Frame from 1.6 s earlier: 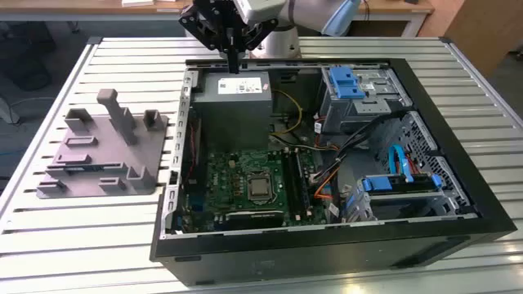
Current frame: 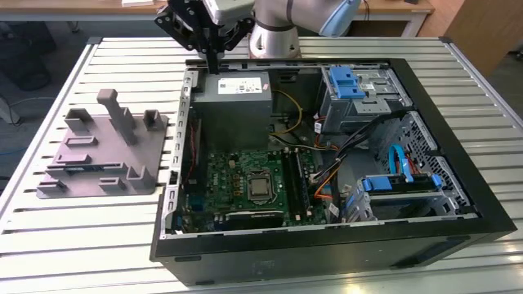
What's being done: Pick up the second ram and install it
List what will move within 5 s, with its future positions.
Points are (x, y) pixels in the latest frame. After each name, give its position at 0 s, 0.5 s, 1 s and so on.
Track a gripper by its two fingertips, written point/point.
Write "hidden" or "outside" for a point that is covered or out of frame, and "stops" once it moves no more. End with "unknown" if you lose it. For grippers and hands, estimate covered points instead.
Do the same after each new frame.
gripper: (214, 73)/(214, 73) (204, 73)/(204, 73) (191, 74)/(191, 74) (181, 74)/(181, 74) (172, 74)/(172, 74) (162, 75)/(162, 75) (154, 75)/(154, 75) (145, 75)/(145, 75) (137, 76)/(137, 76) (129, 76)/(128, 76) (118, 76)/(118, 76)

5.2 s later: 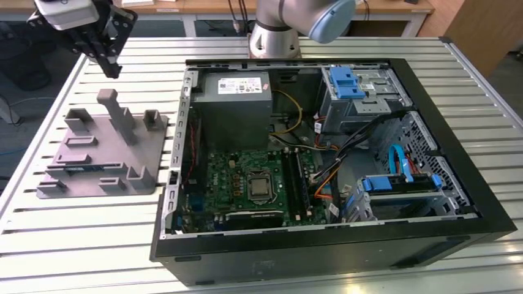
gripper: (114, 77)/(114, 77) (101, 77)/(101, 77) (94, 78)/(94, 78) (86, 79)/(86, 79) (79, 80)/(79, 80) (73, 81)/(72, 81) (67, 81)/(66, 81) (61, 83)/(61, 83) (61, 87)/(61, 87) (62, 91)/(62, 91) (59, 97)/(59, 97)

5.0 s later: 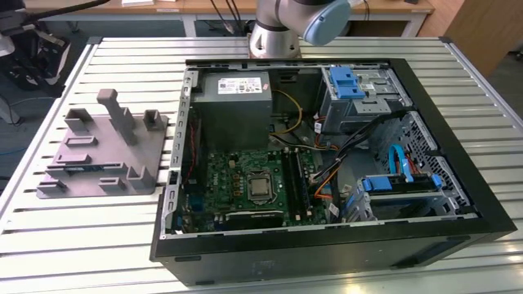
gripper: (59, 97)/(59, 97) (57, 104)/(57, 104) (58, 111)/(58, 111) (60, 116)/(60, 116) (62, 121)/(62, 121) (65, 125)/(65, 125) (67, 129)/(67, 129) (70, 133)/(70, 133) (72, 137)/(72, 137) (75, 141)/(75, 141) (77, 144)/(77, 144)

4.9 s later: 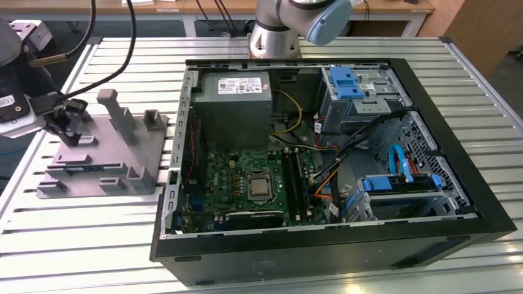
gripper: (76, 144)/(76, 144) (79, 147)/(79, 147) (81, 150)/(81, 150) (82, 153)/(82, 153) (83, 156)/(83, 156) (85, 158)/(84, 158) stops

